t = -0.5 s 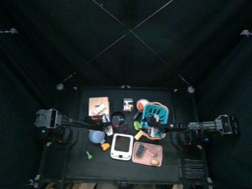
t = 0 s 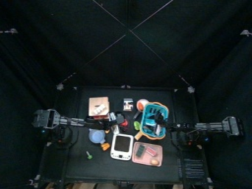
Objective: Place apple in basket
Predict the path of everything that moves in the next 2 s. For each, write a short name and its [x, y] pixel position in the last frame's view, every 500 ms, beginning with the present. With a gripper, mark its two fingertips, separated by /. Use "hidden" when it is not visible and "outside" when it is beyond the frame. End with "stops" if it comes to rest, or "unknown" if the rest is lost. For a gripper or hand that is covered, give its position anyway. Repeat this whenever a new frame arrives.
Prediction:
red apple: [124, 123] [139, 115] [147, 112] stops
left gripper: [125, 125]/[125, 120] [141, 117]/[139, 111] [150, 114]/[147, 109] stops
right gripper: [147, 118]/[144, 126] [153, 119]/[151, 126] stops

